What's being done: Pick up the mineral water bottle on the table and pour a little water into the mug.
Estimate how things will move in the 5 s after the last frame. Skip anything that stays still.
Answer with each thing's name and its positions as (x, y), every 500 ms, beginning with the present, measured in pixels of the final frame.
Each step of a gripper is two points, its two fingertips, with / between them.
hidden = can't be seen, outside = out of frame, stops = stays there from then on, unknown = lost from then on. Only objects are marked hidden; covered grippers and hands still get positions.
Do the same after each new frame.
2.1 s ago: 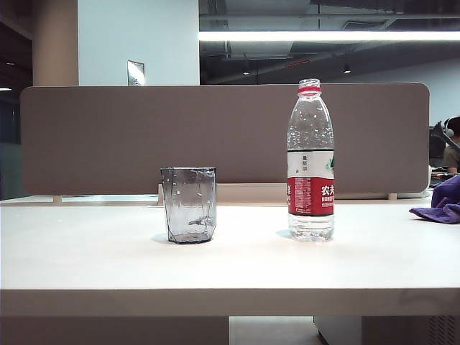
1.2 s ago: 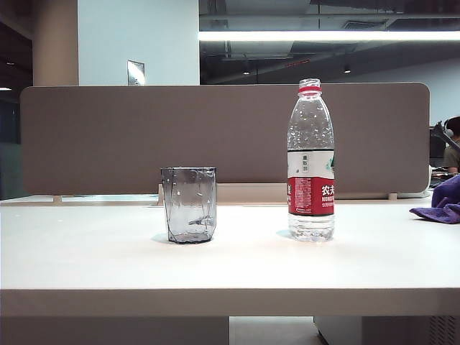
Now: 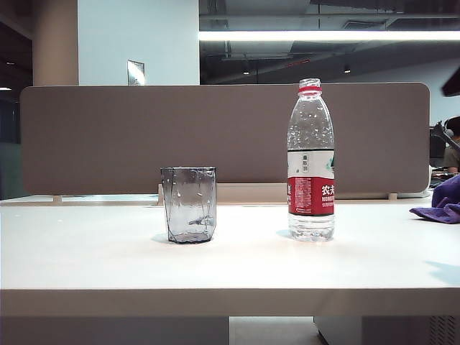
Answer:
clear water bottle with red label: (310, 162) (310, 162) (310, 162) (310, 162) (307, 162) (301, 162) (299, 163) (295, 163) (294, 160) (280, 154) (267, 147)
robot's right gripper: (443, 83)/(444, 83) (338, 112)/(378, 115) (321, 148)/(362, 147) (304, 156)/(343, 157) (275, 159)/(312, 162) (268, 167)/(304, 169) (263, 173)/(303, 174) (272, 173)/(301, 173) (271, 174)/(296, 171) (258, 161)/(277, 152) (248, 164)/(258, 145)

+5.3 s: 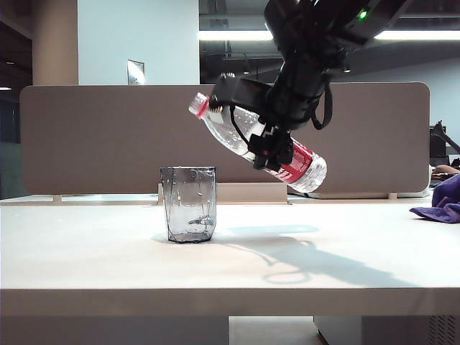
clear water bottle with red label: (259, 143) (265, 147) (261, 140) (255, 130) (257, 121) (257, 124) (252, 138) (275, 135) (296, 151) (292, 159) (290, 162)
robot's right gripper: (256, 167)/(262, 145) (267, 174)/(266, 150) (272, 162)/(264, 138) (262, 146)/(251, 122) (267, 140)/(255, 116) (267, 141)/(257, 117) (246, 159)/(257, 139) (253, 149)/(279, 144) (270, 163)/(299, 164) (266, 172)/(301, 173) (257, 173)/(302, 175)

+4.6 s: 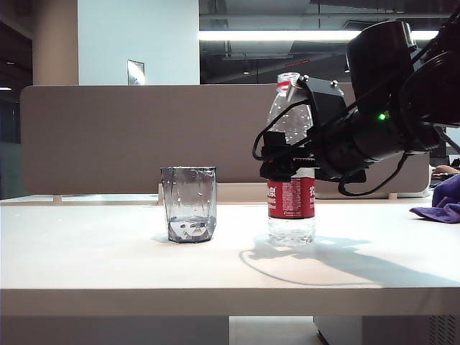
robot's right gripper: (260, 174)/(305, 175) (255, 173)/(300, 175) (258, 179)/(303, 180) (263, 161)/(309, 163) (301, 144)/(351, 147) (361, 113)/(395, 115) (452, 104)/(452, 104) outside outside outside outside

